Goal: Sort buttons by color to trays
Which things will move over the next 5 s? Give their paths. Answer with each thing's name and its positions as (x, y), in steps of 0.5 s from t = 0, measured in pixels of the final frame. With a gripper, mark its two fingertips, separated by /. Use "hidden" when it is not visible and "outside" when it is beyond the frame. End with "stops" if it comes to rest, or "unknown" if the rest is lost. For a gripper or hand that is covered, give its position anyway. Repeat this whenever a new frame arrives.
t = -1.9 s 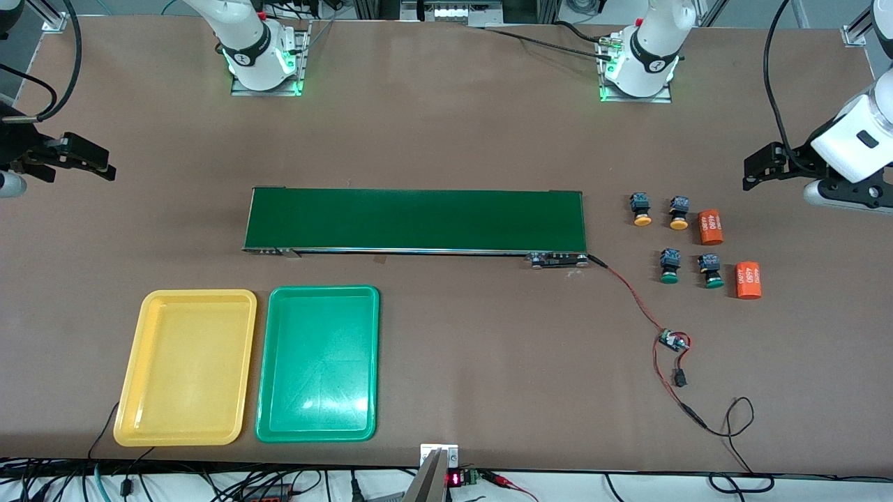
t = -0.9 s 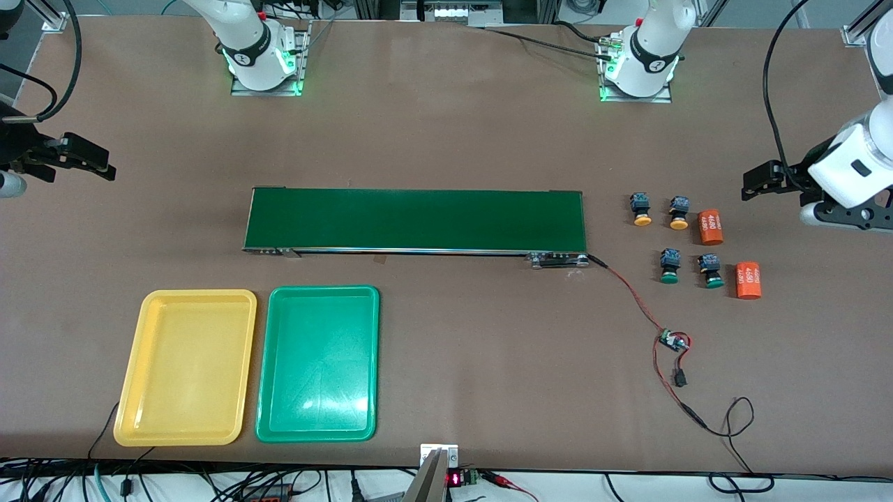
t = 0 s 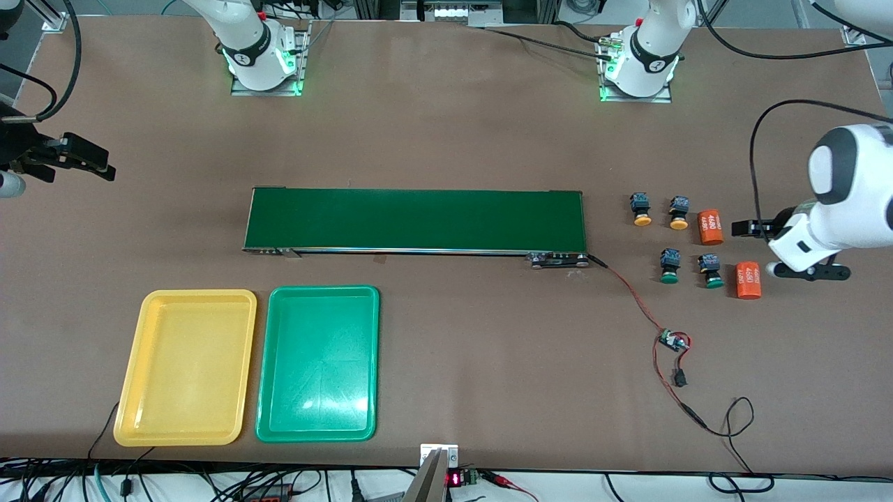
orange cylinder: (710, 226) (710, 226) (710, 226) (684, 225) (641, 224) (598, 223) (559, 220) hidden (539, 212) (532, 212) (524, 213)
robot's left gripper: (736, 232)/(778, 233) (707, 235)/(743, 237) (702, 231)/(723, 233) (700, 215)/(720, 219) (670, 199)/(689, 210) (592, 208)/(600, 227) (555, 213)/(557, 233) (554, 207)/(559, 243) (596, 214)/(621, 247) (619, 236)/(659, 244) (653, 247)/(693, 247)

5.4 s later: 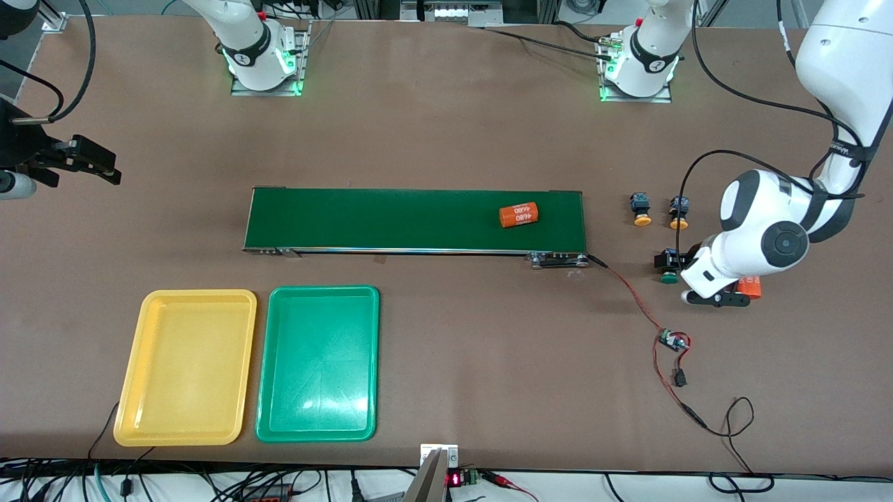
orange cylinder: (518, 215) (510, 215) (502, 215) (494, 215) (485, 215) (477, 215) (468, 215) (461, 215) (453, 215) (445, 215) (436, 215)
green push button: (670, 265) (647, 254) (624, 242) (603, 231) hidden hidden (532, 218) (524, 219) (516, 219) (507, 219) (499, 219)
robot's left gripper: (659, 265)/(696, 267) (653, 263)/(678, 265) (657, 258)/(673, 260) (593, 231)/(610, 233) (529, 209)/(545, 210) (530, 212)/(552, 213) (546, 216)/(585, 215) (636, 247)/(679, 246) (687, 263)/(727, 262) (693, 268)/(729, 268) (693, 265)/(715, 266)

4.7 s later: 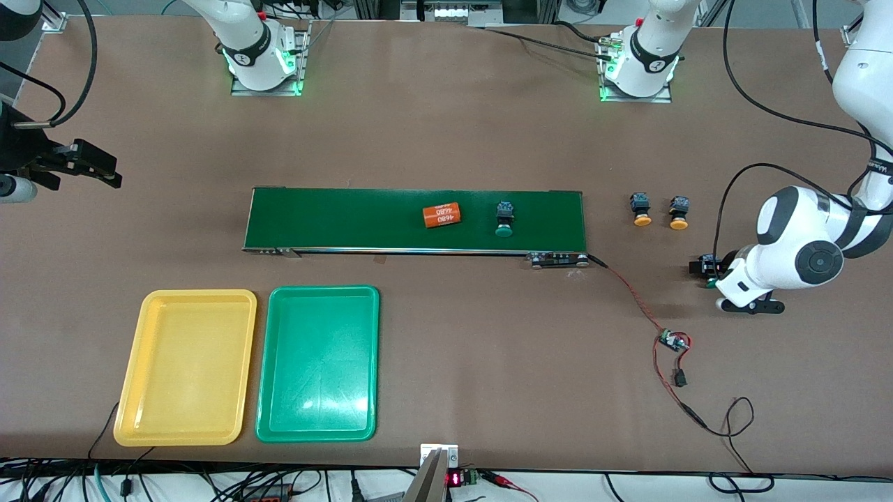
orange cylinder: (441, 215) (432, 215) (424, 215) (417, 215) (408, 215) (401, 215) (393, 215) (385, 215) (377, 215) (368, 215) (360, 215)
green push button: (504, 219) (495, 219) (487, 219) (479, 219) (472, 219) (464, 219) (455, 219) (449, 219) (440, 219) (433, 219) (424, 219)
green push button: (710, 271) (705, 269) (666, 251) hidden hidden (537, 220) (529, 220) (522, 220) (514, 220) (505, 220) (497, 220)
orange cylinder: hidden (748, 280) (748, 280) (748, 280) (748, 280) (748, 280) hidden (748, 280) (748, 280) (745, 279) (712, 261)
robot's left gripper: (694, 268)/(730, 269) (694, 265)/(710, 266) (654, 251)/(671, 254) (560, 222)/(576, 225) (534, 214)/(551, 217) (543, 222)/(582, 224) (648, 265)/(691, 258) (724, 277)/(769, 279) (737, 278)/(775, 283) (732, 277)/(752, 281) (700, 256)/(718, 268)
robot's right gripper: (60, 185)/(117, 183) (60, 185)/(117, 183) (60, 185)/(117, 183) (62, 186)/(119, 185) (65, 189)/(121, 188) (62, 190)/(118, 189) (59, 191)/(116, 190) (63, 194)/(119, 193) (93, 213)/(143, 212) (137, 222)/(184, 216) (182, 231)/(228, 222)

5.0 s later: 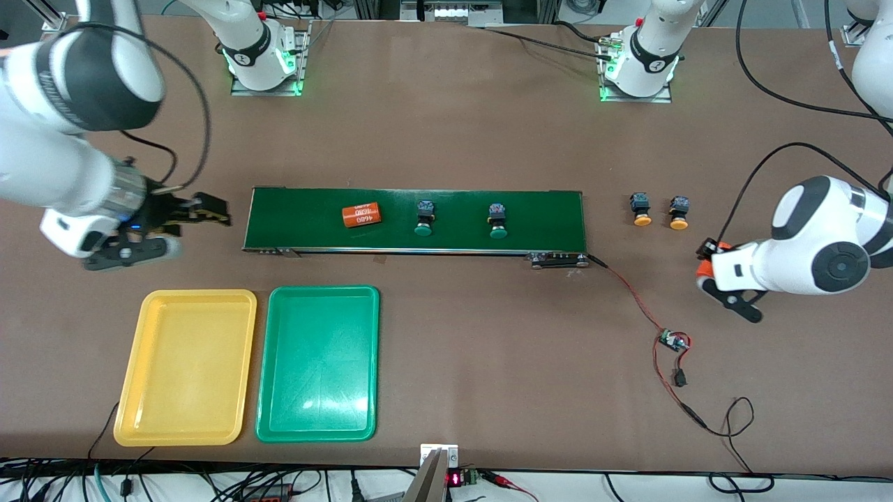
orange cylinder: (360, 215) (352, 215) (344, 215) (335, 215) (327, 214) (320, 214) (314, 213) hidden hidden hidden hidden
green push button: (424, 219) (416, 219) (410, 219) hidden hidden hidden hidden (308, 316) (297, 328) stops
green push button: (497, 220) (488, 220) (480, 220) (472, 220) (463, 220) (455, 220) (447, 220) (439, 220) (430, 220) (423, 220) hidden
orange cylinder: (712, 261) hidden (573, 233) (552, 224) (543, 219) (534, 218) (525, 216) (517, 212) (508, 213) (500, 213) (492, 213)
robot's left gripper: (701, 256)/(718, 268) (622, 234)/(630, 254) (565, 221)/(568, 241) (552, 215)/(555, 234) (549, 206)/(553, 237) (596, 213)/(608, 252) (627, 223)/(660, 250) (660, 245)/(702, 264) (672, 243)/(712, 248) (644, 215)/(682, 219) (626, 207)/(660, 205)
robot's right gripper: (181, 231)/(227, 222) (313, 207)/(357, 206) (379, 204)/(419, 209) (376, 217)/(413, 223) (382, 223)/(396, 226) (361, 249)/(374, 252) (288, 298)/(303, 300) (293, 322)/(307, 323) (276, 332)/(306, 332) (323, 276)/(365, 280) (375, 219)/(416, 224)

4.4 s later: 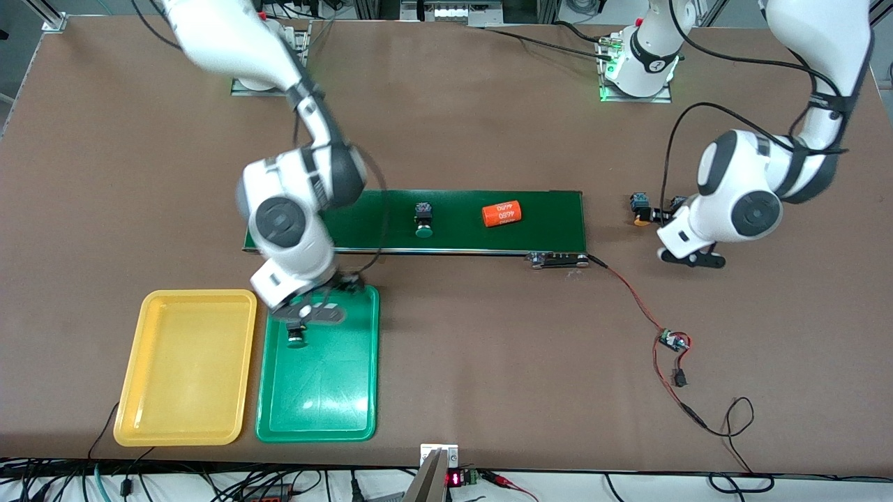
orange cylinder: hidden hidden (269, 213) (263, 213) (255, 215) (247, 217) (234, 227) (215, 250) stops
green push button: (423, 220) hidden hidden hidden hidden hidden hidden (331, 322) (323, 338) stops
orange cylinder: (501, 213) (493, 213) (486, 213) (478, 213) (470, 213) (462, 213) (454, 213) (447, 213) (438, 213) (431, 213) (423, 213)
yellow push button: (640, 209) (640, 209) (640, 209) (640, 214) hidden (562, 215) (540, 213) (529, 216) (522, 216) (516, 216) (508, 216)
robot's left gripper: (646, 217)/(684, 221) (628, 207)/(662, 205) (622, 202)/(650, 200) (627, 204)/(642, 203) (605, 207)/(621, 213) (570, 199)/(579, 213) (547, 203)/(549, 219) (548, 196)/(551, 228) (592, 191)/(612, 227) (659, 213)/(697, 238) (701, 221)/(739, 236)
robot's right gripper: (309, 287)/(351, 291) (372, 223)/(413, 228) (381, 212)/(420, 217) (379, 209)/(411, 214) (381, 217)/(397, 220) (355, 253)/(372, 257) (319, 298)/(336, 300) (318, 325)/(335, 327) (308, 328)/(344, 329) (303, 301)/(346, 305) (277, 279)/(322, 285)

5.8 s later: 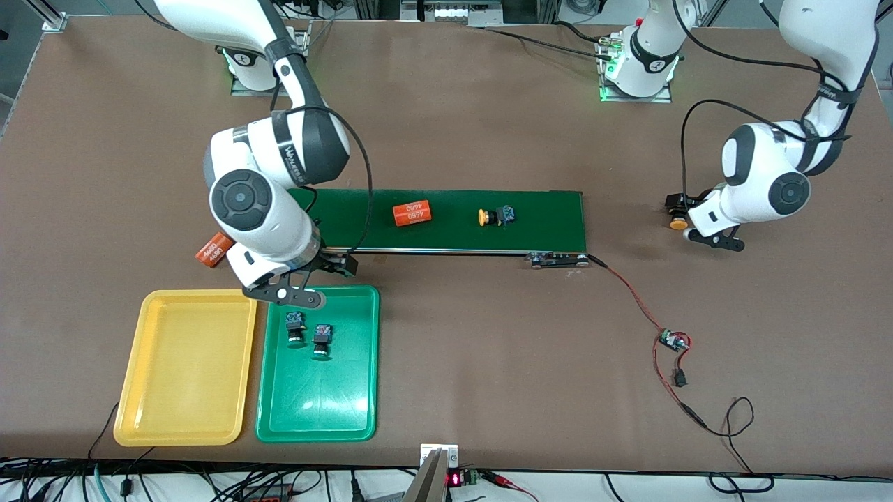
orange cylinder: (412, 213) (404, 213) (396, 213) (389, 213) (382, 213) (372, 213) (365, 213) (358, 212) (351, 214) (342, 216) (336, 216)
yellow push button: (495, 216) (488, 216) (481, 216) (473, 216) (466, 216) (457, 216) (450, 216) (443, 216) (436, 216) (430, 213) (426, 213)
yellow push button: (678, 212) (661, 215) (644, 219) (593, 214) (548, 208) (544, 216) (537, 216) (529, 216) (521, 216) (513, 216) (508, 216)
robot's left gripper: (669, 206)/(703, 214) (668, 208)/(684, 212) (640, 212)/(655, 218) (565, 206)/(581, 210) (537, 201)/(560, 208) (581, 217)/(620, 222) (673, 206)/(722, 207) (725, 186)/(786, 195) (724, 185)/(783, 188) stops
robot's right gripper: (298, 265)/(342, 273) (306, 253)/(349, 264) (310, 243)/(352, 257) (328, 227)/(367, 248) (346, 216)/(382, 240) (383, 196)/(412, 226) (407, 197)/(426, 230) (423, 189)/(438, 223) (423, 195)/(436, 225) (426, 203)/(433, 219) (401, 214)/(412, 227)

